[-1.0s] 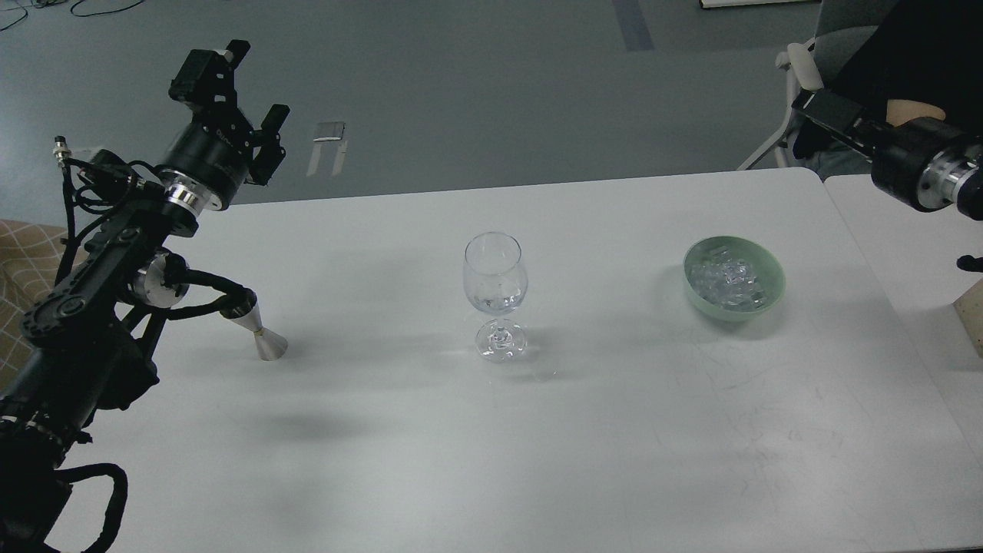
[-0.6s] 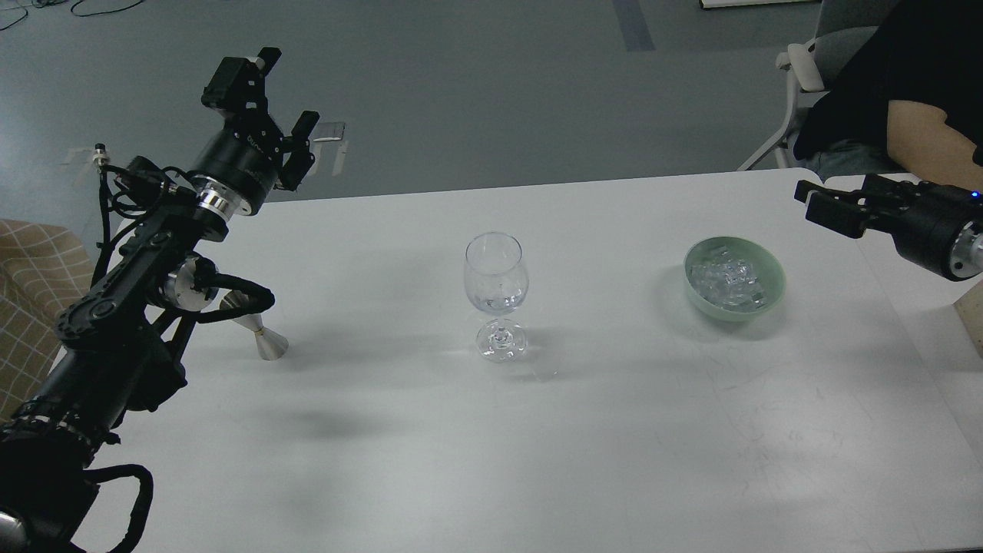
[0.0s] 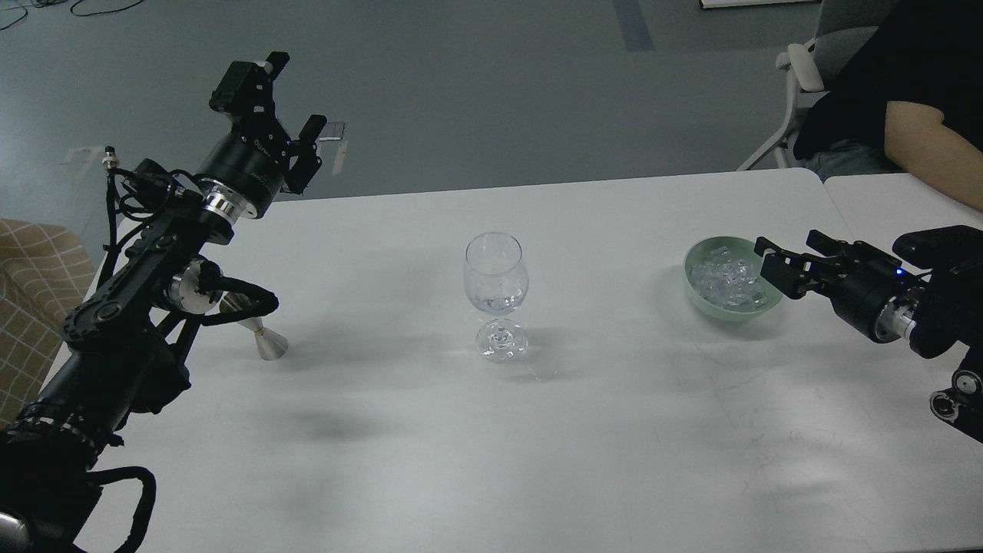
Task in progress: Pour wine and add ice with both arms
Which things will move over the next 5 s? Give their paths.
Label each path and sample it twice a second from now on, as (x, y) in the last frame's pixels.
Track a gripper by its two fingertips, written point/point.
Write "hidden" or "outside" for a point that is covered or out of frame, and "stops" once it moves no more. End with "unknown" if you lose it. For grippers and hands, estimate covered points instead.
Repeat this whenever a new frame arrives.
clear ice cube: (731, 273) (731, 273) (731, 273) (731, 273) (731, 273) (731, 273) (731, 273) (712, 256) (671, 218) (627, 184) (572, 220)
robot's right gripper: (762, 246)/(797, 241) (752, 267)/(778, 264) (732, 267)/(759, 265) (728, 270)/(755, 268) (725, 271)/(751, 271) (725, 272)/(747, 272) (731, 272)/(739, 272) (729, 248)/(732, 248) (708, 183)/(711, 182) (625, 174)/(628, 173) (547, 223)/(551, 221)

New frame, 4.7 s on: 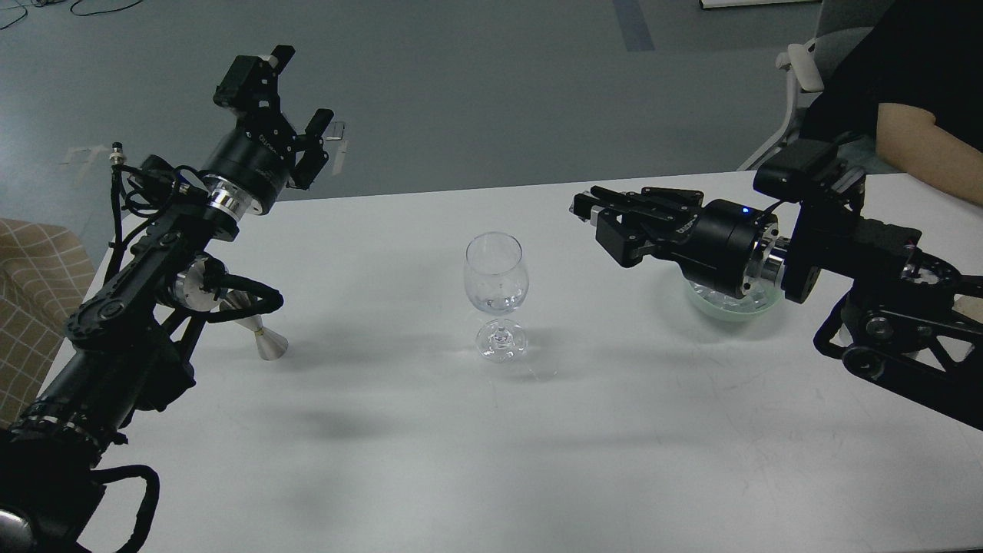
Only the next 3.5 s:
clear ice cube: (590, 214) (559, 225) (528, 237) (507, 245) (499, 250) (498, 264) (497, 280) (496, 296)
robot's right gripper: (587, 203)/(591, 201) (528, 226)/(531, 223) (509, 247)/(513, 244) (500, 247)/(505, 242) (490, 250)/(500, 242) (486, 253)/(503, 240) (486, 230)/(513, 212) (607, 6)/(655, 31)

